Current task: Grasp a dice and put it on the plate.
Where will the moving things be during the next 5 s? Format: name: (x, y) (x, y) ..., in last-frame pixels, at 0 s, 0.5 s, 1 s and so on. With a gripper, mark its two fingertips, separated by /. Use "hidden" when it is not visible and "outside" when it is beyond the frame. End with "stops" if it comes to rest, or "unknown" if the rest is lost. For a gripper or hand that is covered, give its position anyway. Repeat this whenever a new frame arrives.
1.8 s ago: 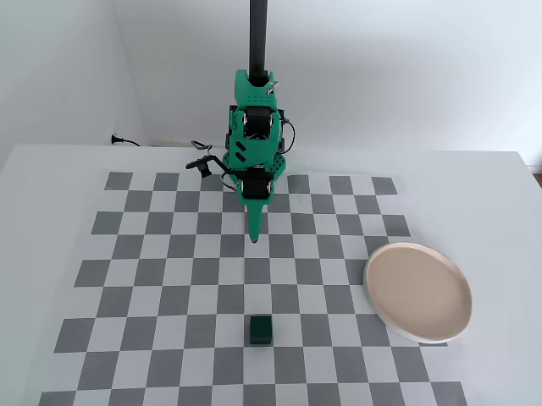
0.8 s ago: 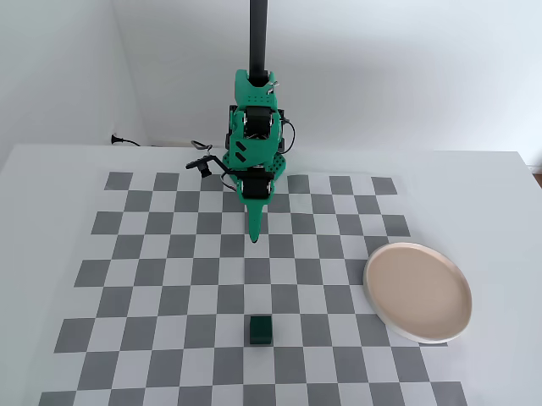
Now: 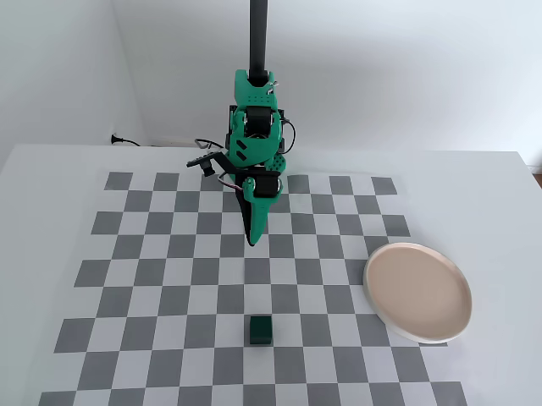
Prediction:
gripper: (251, 247)/(251, 247) (253, 248)/(253, 248) (258, 248)/(258, 248) (267, 248)/(268, 248) (269, 247)/(270, 247) (269, 248)/(269, 248) (267, 248)/(267, 248) (264, 250)/(301, 248) (264, 254)/(306, 251) (245, 283)/(288, 288) (256, 309)/(305, 313)

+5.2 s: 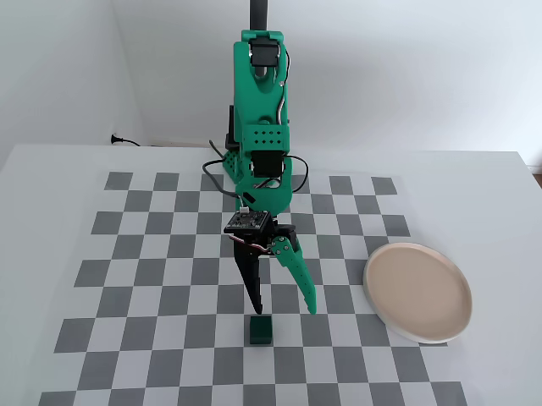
gripper: (262, 314)/(310, 320) (262, 326)/(308, 330) (270, 346)/(318, 343) (273, 352)/(320, 350) (272, 350)/(318, 348) (292, 344)/(340, 338) (266, 348)/(312, 347) (256, 341)/(302, 341) (259, 342)/(304, 342) (262, 340)/(305, 344) (280, 337)/(324, 339)

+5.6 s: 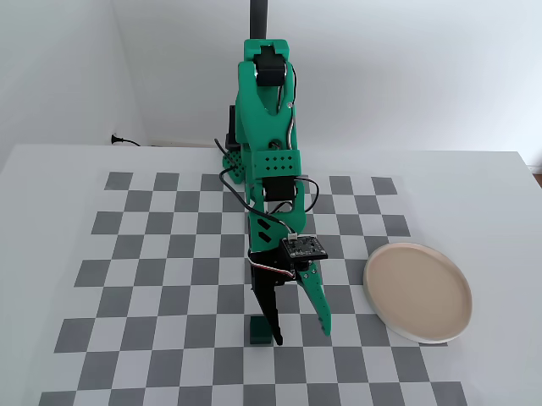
dark green cube: (261, 330) (261, 330) (261, 330) (261, 330) (261, 330) (260, 330) (257, 330) (273, 328) (326, 314) (380, 277) (398, 264)
gripper: (282, 345)/(325, 340) (285, 346)/(325, 341) (288, 334)/(326, 329) (265, 337)/(304, 335) (246, 337)/(286, 338) (244, 342)/(284, 344) (245, 348)/(263, 348) (260, 345)/(278, 345) (318, 338)/(337, 335) (382, 293)/(398, 286) (411, 268)/(424, 259)

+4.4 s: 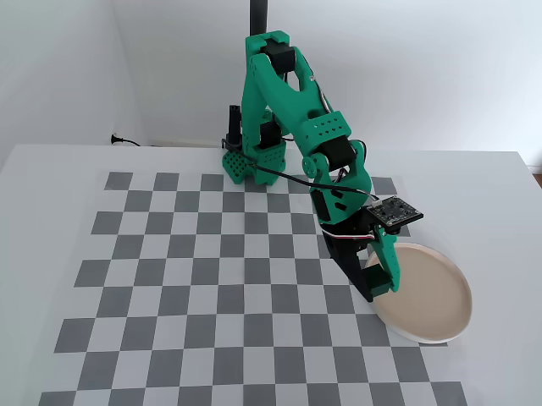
dark green cube: (377, 280) (395, 267) (412, 254) (407, 267) (415, 286) (420, 292) stops
gripper: (373, 302)/(389, 295) (406, 272)/(420, 263) (417, 266)/(430, 257) (406, 289)/(419, 281) (406, 289)/(436, 271) (401, 288)/(432, 270) (390, 288)/(411, 279) (341, 284)/(341, 284) (316, 267)/(316, 267) (306, 258)/(306, 258) (298, 260)/(298, 260)

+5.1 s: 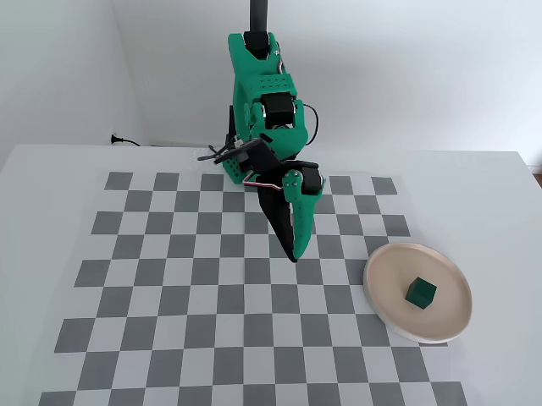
gripper: (296, 262)/(296, 262) (279, 267)/(279, 267) (265, 261)/(265, 261) (263, 249)/(263, 249) (258, 242)/(258, 242) (255, 242)/(255, 242) (254, 243)/(254, 243) (248, 243)/(248, 243) stops

